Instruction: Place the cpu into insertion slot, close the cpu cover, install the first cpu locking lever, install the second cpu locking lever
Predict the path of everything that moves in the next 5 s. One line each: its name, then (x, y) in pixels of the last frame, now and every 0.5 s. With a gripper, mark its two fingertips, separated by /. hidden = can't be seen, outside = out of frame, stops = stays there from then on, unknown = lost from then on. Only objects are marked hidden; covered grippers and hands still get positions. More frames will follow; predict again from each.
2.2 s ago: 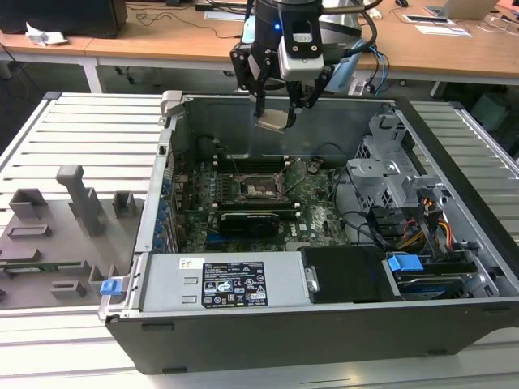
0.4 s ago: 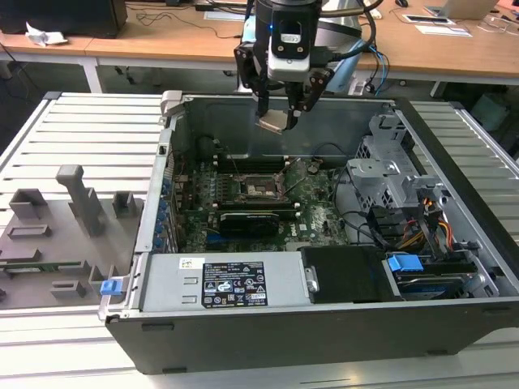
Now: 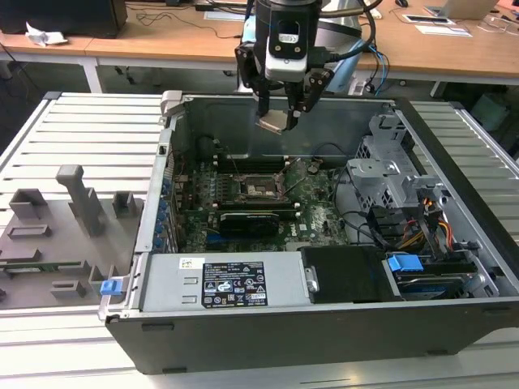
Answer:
square silver CPU: (274, 122) (275, 122) (276, 122) (276, 123) (276, 123) (276, 125) (277, 126) (277, 127) (278, 128) stops
gripper: (289, 129)/(265, 118) (289, 130)/(266, 119) (289, 131)/(267, 119) (289, 132)/(268, 119) (289, 133)/(269, 120) (288, 135)/(268, 121) (288, 136)/(268, 122) (288, 137)/(270, 123) (288, 139)/(272, 124) stops

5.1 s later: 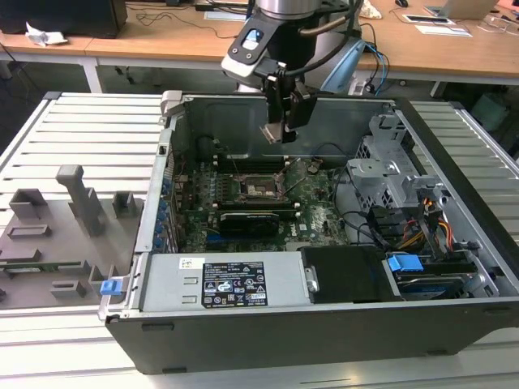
square silver CPU: (279, 131) (279, 132) (280, 133) (280, 134) (280, 135) (281, 136) (281, 138) (281, 138) (280, 139) (278, 143) (276, 146)
gripper: (286, 143)/(275, 127) (286, 144)/(276, 128) (285, 146)/(277, 129) (284, 147)/(278, 130) (284, 148)/(279, 130) (283, 149)/(279, 131) (283, 149)/(280, 132) (282, 150)/(280, 133) (282, 152)/(280, 135) (279, 155)/(277, 137) (276, 158)/(275, 140)

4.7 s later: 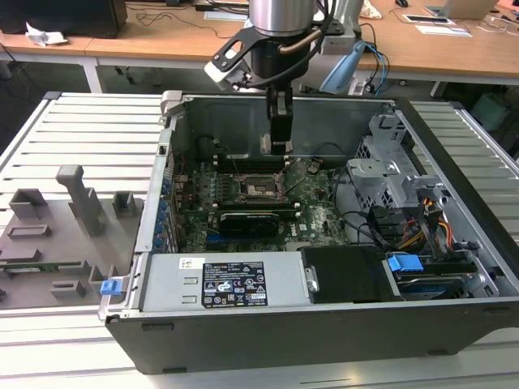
square silver CPU: (277, 144) (275, 147) (275, 149) (275, 150) (274, 151) (274, 152) (274, 153) (274, 154) (274, 156) (274, 157) (273, 160)
gripper: (278, 156)/(276, 138) (276, 159)/(275, 141) (276, 161)/(275, 143) (276, 162)/(274, 144) (276, 163)/(274, 146) (275, 164)/(274, 146) (275, 165)/(274, 148) (275, 166)/(274, 148) (275, 167)/(274, 150) (275, 169)/(274, 151) (275, 171)/(273, 154)

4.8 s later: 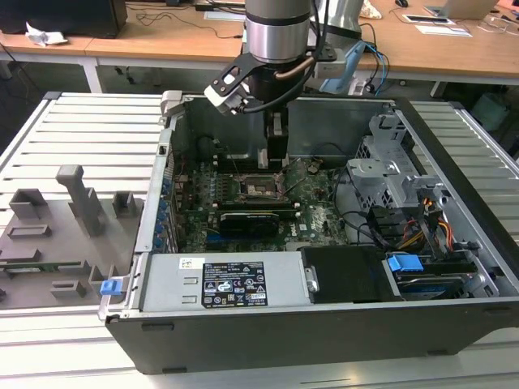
square silver CPU: (273, 159) (273, 161) (272, 164) (272, 166) (272, 168) (272, 170) (272, 171) (272, 173) stops
gripper: (275, 170)/(273, 153) (274, 173)/(273, 156) (274, 176)/(273, 159) (274, 178)/(272, 161) (273, 180)/(272, 163) (273, 182)/(272, 164) (273, 183)/(272, 166) (273, 185)/(272, 167) stops

